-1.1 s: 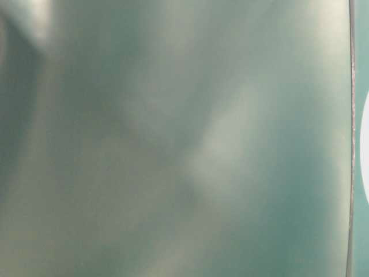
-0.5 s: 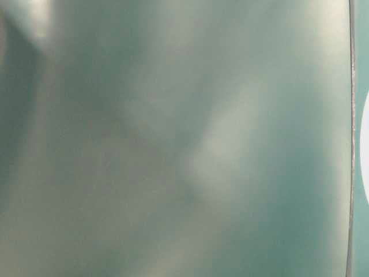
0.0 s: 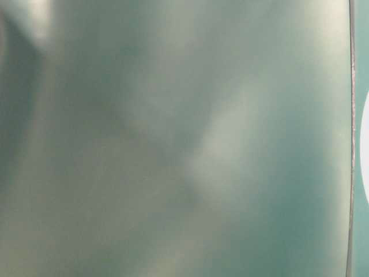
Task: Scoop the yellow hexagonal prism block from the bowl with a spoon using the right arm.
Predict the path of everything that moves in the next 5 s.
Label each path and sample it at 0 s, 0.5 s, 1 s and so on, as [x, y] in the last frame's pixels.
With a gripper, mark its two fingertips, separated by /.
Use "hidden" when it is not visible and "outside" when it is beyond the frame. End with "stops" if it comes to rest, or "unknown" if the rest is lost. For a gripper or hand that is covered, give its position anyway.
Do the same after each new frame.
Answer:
red spoon: hidden hidden hidden hidden hidden hidden hidden hidden [347, 46] [345, 66] [357, 70]
robot's right gripper: outside outside outside outside outside outside outside outside [306, 36]/[313, 40] [337, 61]/[336, 61] [352, 67]/[346, 66]

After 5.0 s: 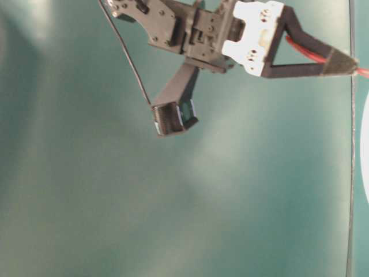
red spoon: [357, 70] [363, 71] [363, 97] [363, 121] [349, 124] [334, 97] [348, 80] [356, 98] [364, 117] [365, 138] [339, 146]
robot's right gripper: [353, 68]/[347, 66] outside outside outside/[363, 129] [332, 143]/[329, 133] [320, 86]/[321, 76] [349, 68]/[345, 59] outside/[367, 73] outside/[366, 116] [358, 153]/[352, 140] [330, 145]/[329, 133]

